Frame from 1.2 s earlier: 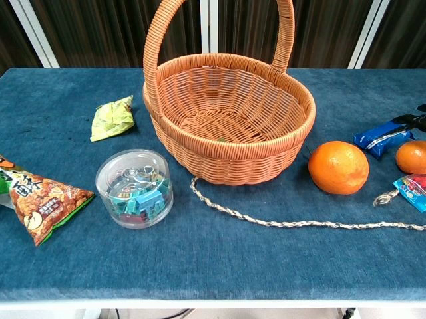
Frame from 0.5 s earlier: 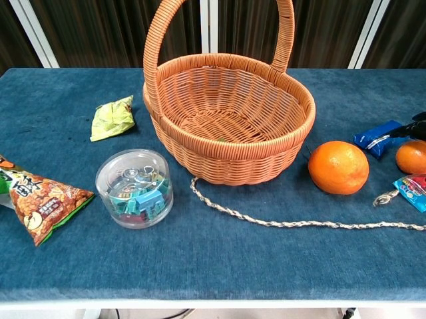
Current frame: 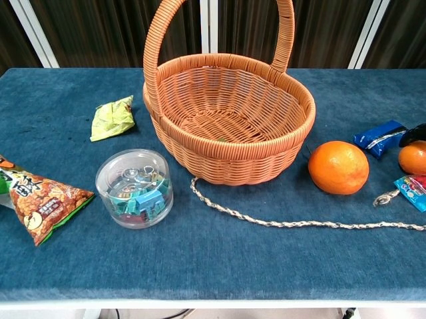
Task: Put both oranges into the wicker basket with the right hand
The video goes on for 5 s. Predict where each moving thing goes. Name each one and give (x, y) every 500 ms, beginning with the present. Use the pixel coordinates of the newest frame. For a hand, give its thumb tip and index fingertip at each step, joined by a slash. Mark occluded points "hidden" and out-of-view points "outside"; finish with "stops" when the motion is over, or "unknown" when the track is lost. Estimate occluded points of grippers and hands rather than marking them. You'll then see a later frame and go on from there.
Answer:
small orange: (418, 158) (421, 126) (355, 96) (282, 94) (238, 101) (224, 102) (222, 101) stops
right robot hand: (425, 177)/(401, 144) (425, 145)/(403, 110) (363, 119)/(333, 79) (290, 116)/(260, 80) (265, 100)/(231, 54) (331, 106)/(295, 49) (393, 158)/(351, 92) (387, 197)/(345, 127) (365, 203)/(329, 136) (347, 201)/(317, 137) (349, 186)/(323, 132)

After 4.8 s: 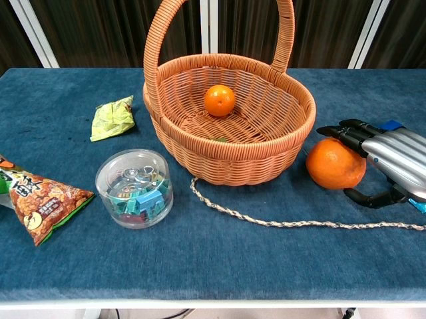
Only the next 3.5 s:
large orange: (336, 163) (348, 156) (377, 86) (293, 81) (238, 95) (229, 122) (232, 134) (230, 132)
right robot hand: (345, 191)/(317, 131) (356, 179)/(331, 134) (385, 118)/(361, 56) (303, 106)/(274, 53) (246, 114)/(219, 71) (236, 122)/(200, 73) (294, 90)/(259, 26) outside

